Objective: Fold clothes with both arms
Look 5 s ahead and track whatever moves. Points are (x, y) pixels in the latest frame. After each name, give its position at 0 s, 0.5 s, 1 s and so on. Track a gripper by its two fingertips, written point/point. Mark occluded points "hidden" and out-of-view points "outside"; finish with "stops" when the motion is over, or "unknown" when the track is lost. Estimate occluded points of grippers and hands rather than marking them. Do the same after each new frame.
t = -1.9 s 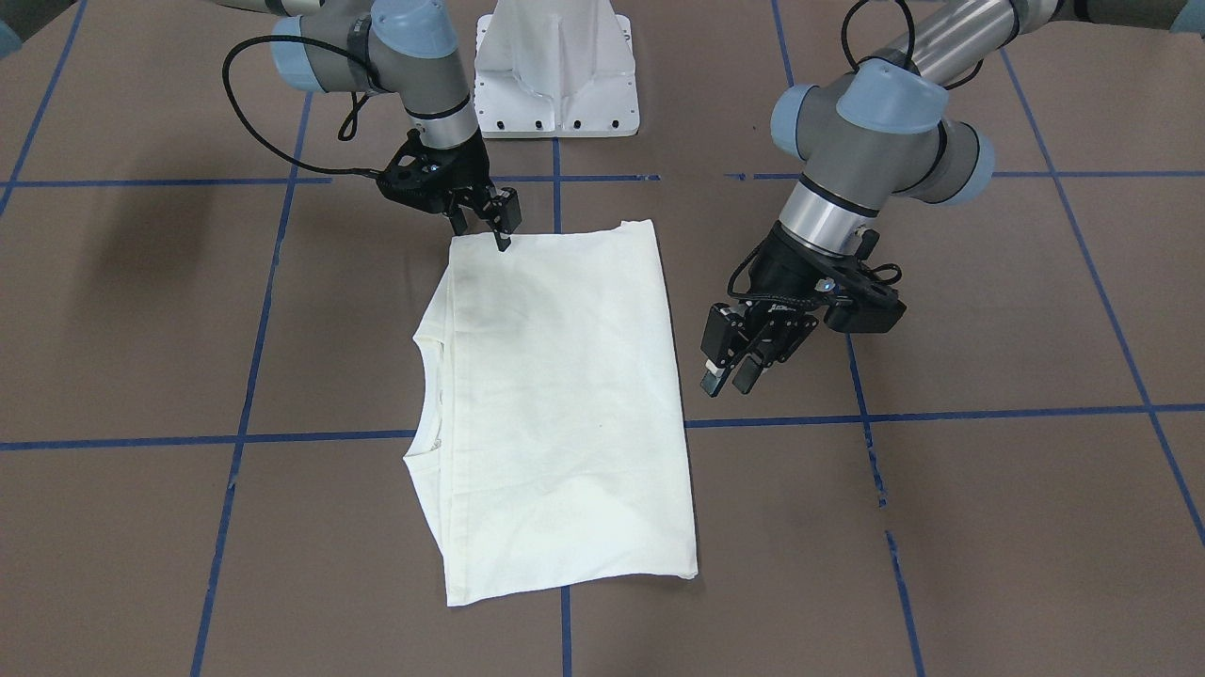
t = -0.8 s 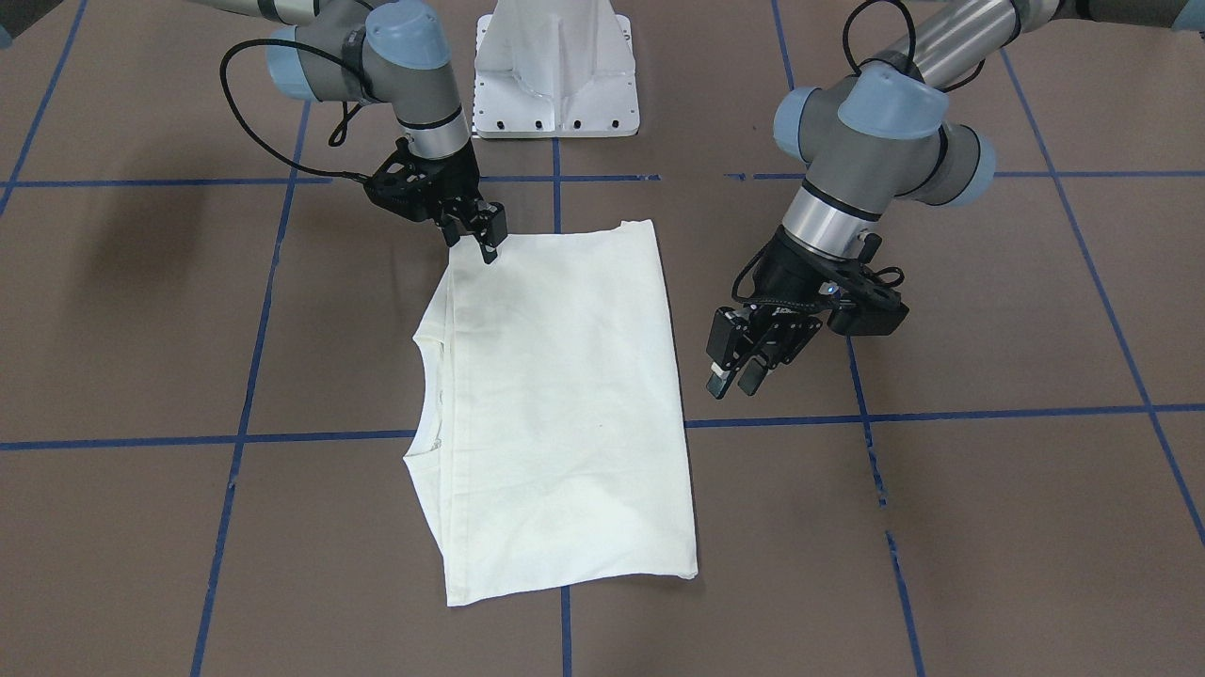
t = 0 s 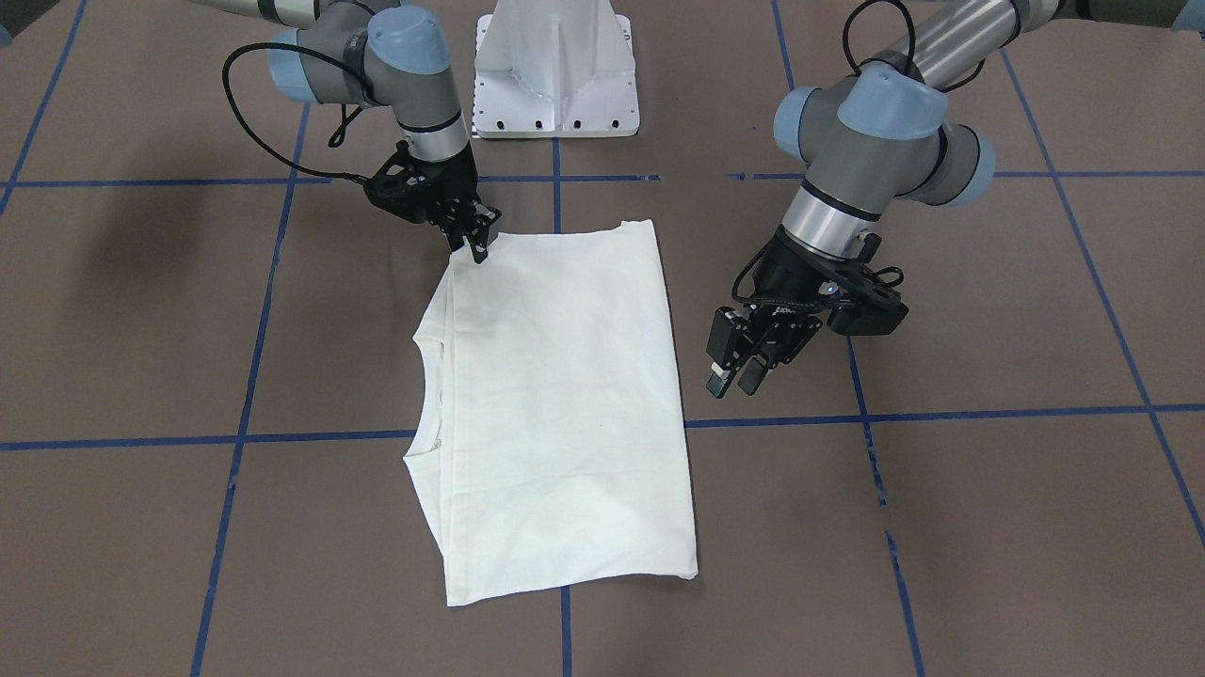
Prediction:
white T-shirt: (555, 414) (555, 414) (555, 413) (555, 412) (555, 411) (554, 410) (554, 408) (557, 396) (560, 384) (564, 369) (568, 346)
robot's left gripper: (744, 391)/(714, 394) (744, 391)/(714, 394) (743, 391)/(714, 393) (748, 388)/(719, 390) (710, 332)/(685, 336) (670, 249)/(648, 259) (662, 228)/(641, 239) (658, 224)/(640, 234) (643, 217)/(643, 217) (644, 164)/(644, 164) (636, 129)/(635, 129)
robot's right gripper: (482, 261)/(461, 251) (480, 260)/(461, 251) (483, 256)/(467, 249) (476, 253)/(475, 253) (477, 243)/(476, 243) (479, 237)/(478, 237) (480, 236)/(479, 235) (479, 236)/(478, 236) (480, 235)/(479, 235) (477, 206)/(476, 206) (477, 163)/(476, 163)

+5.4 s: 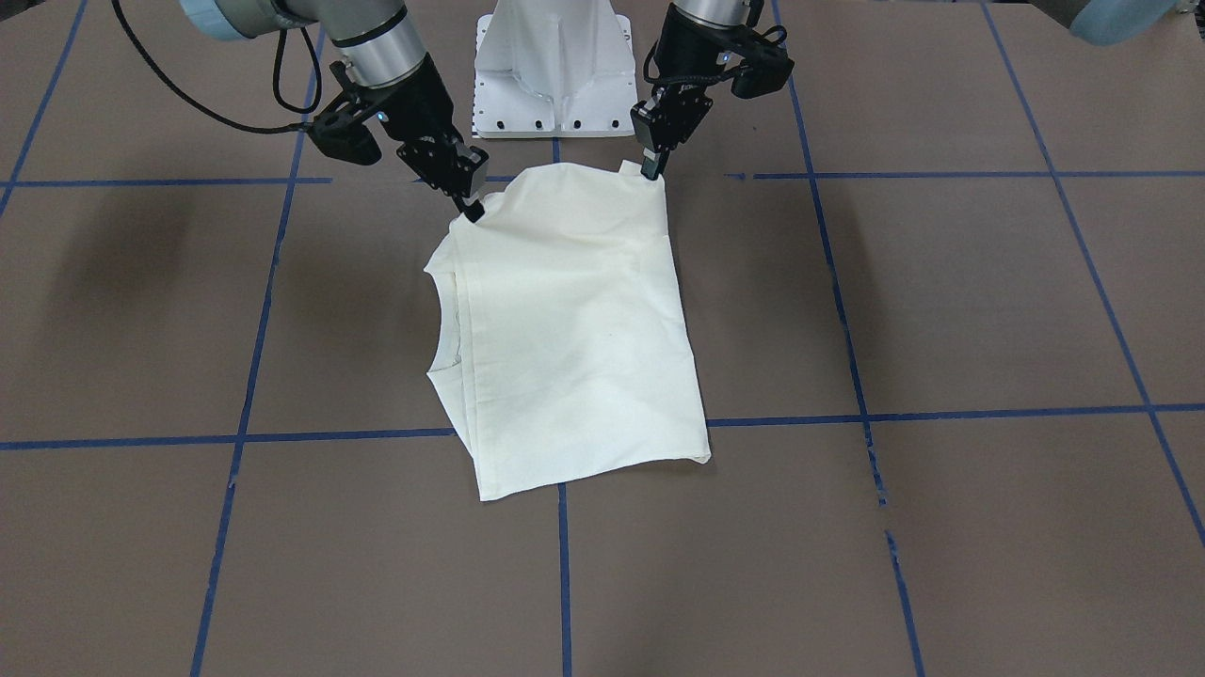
white T-shirt: (570, 329) (575, 356) (580, 382) (584, 403) stops
robot's left gripper: (651, 179)/(650, 179) (677, 276)/(676, 276) (685, 382)/(685, 383) (696, 439)/(695, 440) (734, 422)/(723, 426) (731, 410)/(731, 410) (708, 388)/(708, 388) (690, 365)/(690, 365) (683, 341)/(683, 341) (696, 325)/(696, 325) (705, 327)/(705, 327)
robot's right gripper: (477, 218)/(476, 217) (487, 330)/(486, 330) (492, 397)/(491, 397) (494, 433)/(493, 432) (491, 440)/(490, 439) stops

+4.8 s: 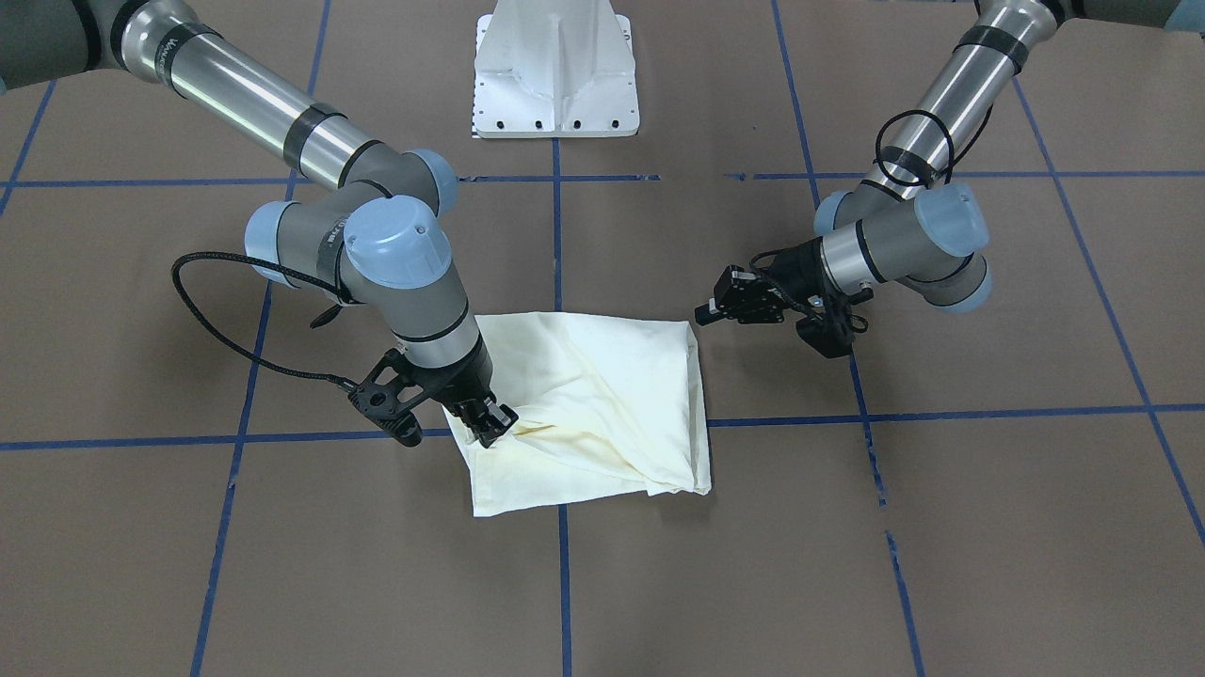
robot's left gripper: (697, 320)/(697, 320) (705, 340)/(705, 340) (653, 348)/(652, 348) (659, 350)/(659, 350) (677, 351)/(676, 351) (694, 342)/(694, 342) (720, 317)/(720, 317) (729, 301)/(729, 301) (730, 301)/(730, 301) (731, 303)/(730, 303) (746, 314)/(746, 314)
robot's right gripper: (490, 442)/(488, 442) (491, 442)/(490, 441) (493, 441)/(492, 441) (492, 441)/(491, 441) (491, 442)/(490, 441) (497, 451)/(471, 437) (508, 441)/(451, 414) (533, 411)/(492, 394) (505, 418)/(505, 418) (462, 475)/(462, 475) (395, 519)/(395, 519)

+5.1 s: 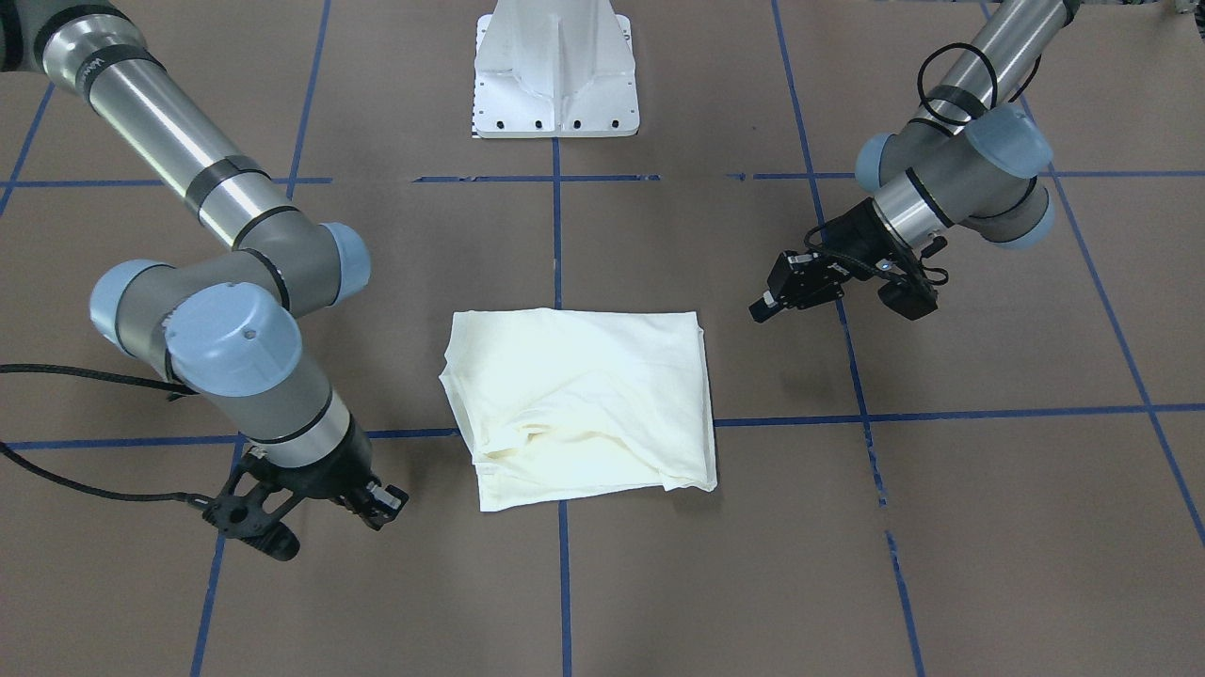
robot's left gripper: (756, 319)/(756, 319) (901, 352)/(901, 352) (1155, 348)/(1155, 348) outside outside outside outside outside outside/(1188, 183) stops
robot's right gripper: (379, 522)/(379, 522) (184, 485)/(184, 485) outside outside outside outside stops

